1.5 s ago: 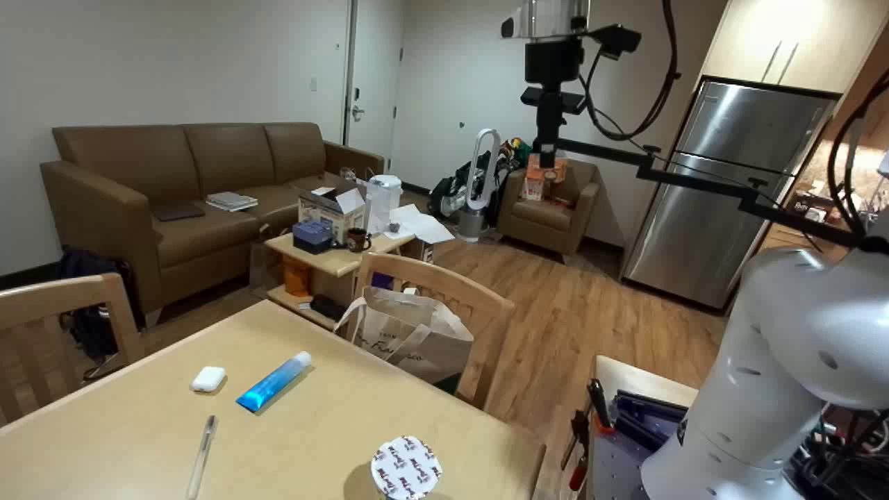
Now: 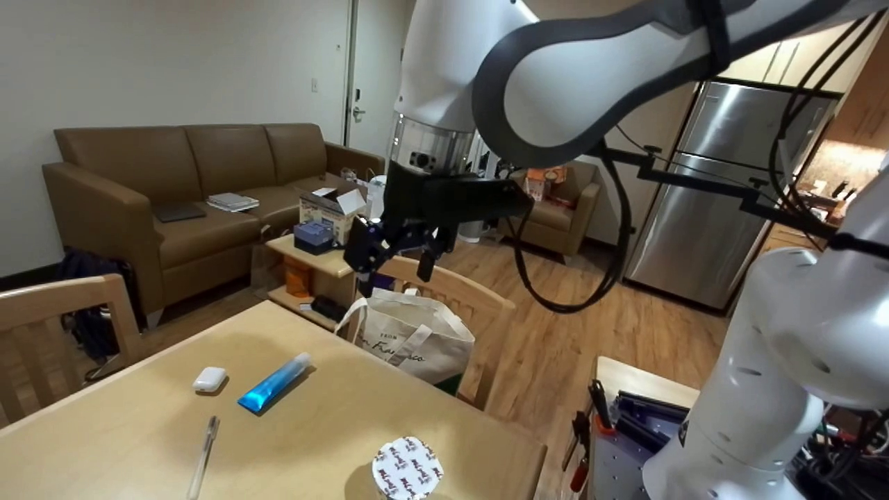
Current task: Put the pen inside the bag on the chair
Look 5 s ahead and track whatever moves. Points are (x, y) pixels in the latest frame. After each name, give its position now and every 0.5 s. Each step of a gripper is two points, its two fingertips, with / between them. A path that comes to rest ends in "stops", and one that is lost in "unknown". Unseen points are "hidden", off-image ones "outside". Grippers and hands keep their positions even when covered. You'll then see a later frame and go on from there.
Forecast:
gripper: (422, 278)/(368, 291) (391, 302)/(327, 303) (363, 343)/(297, 340) (287, 372)/(212, 379) (255, 425)/(172, 442) (282, 389)/(213, 409) (261, 398)/(192, 419) (270, 401)/(204, 426) (257, 413)/(190, 438) (271, 427)/(209, 448) (260, 430)/(198, 439)

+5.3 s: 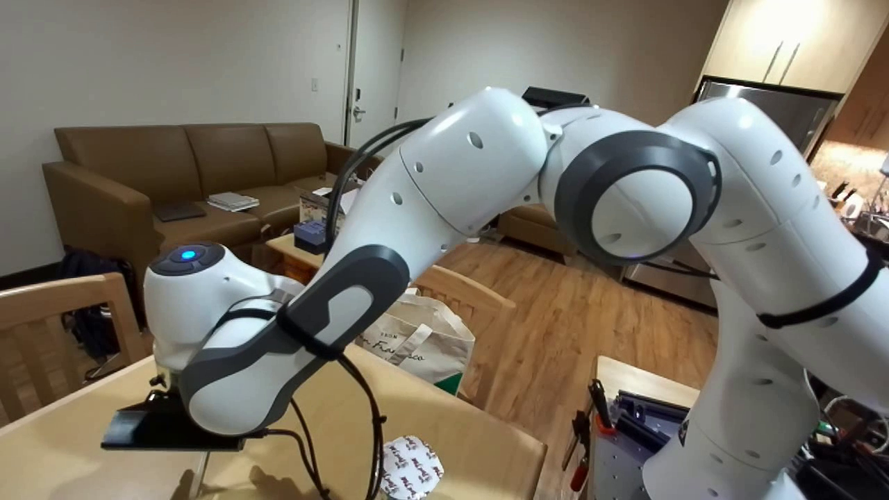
clear gray pen: (201, 460) (201, 460) (204, 453) (222, 405) (240, 357) (260, 313) (288, 291) (316, 267) (339, 250) (368, 249) (404, 257)
gripper: (241, 443)/(179, 442) (243, 458)/(183, 455) (232, 465)/(195, 463) (219, 460)/(211, 460) (226, 399)/(220, 400) (260, 328)/(254, 328) (274, 313)/(268, 314) (325, 272)/(320, 273) (338, 261)/(333, 263) (381, 256)/(377, 258) (412, 267)/(408, 269)

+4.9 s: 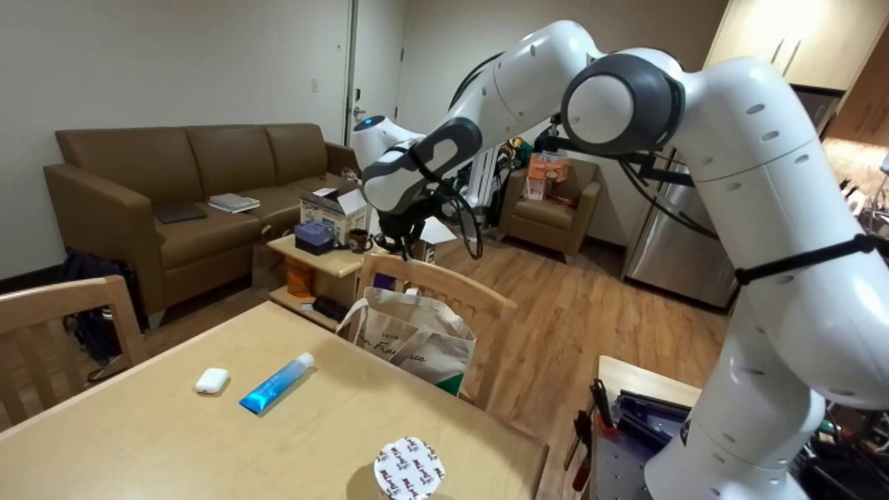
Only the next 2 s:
clear gray pen: (403, 250) (408, 276) (413, 301) hidden hidden
gripper: (410, 256)/(406, 258) (409, 301)/(405, 303) (420, 313)/(417, 315) (428, 303)/(414, 310) (401, 273)/(370, 280)

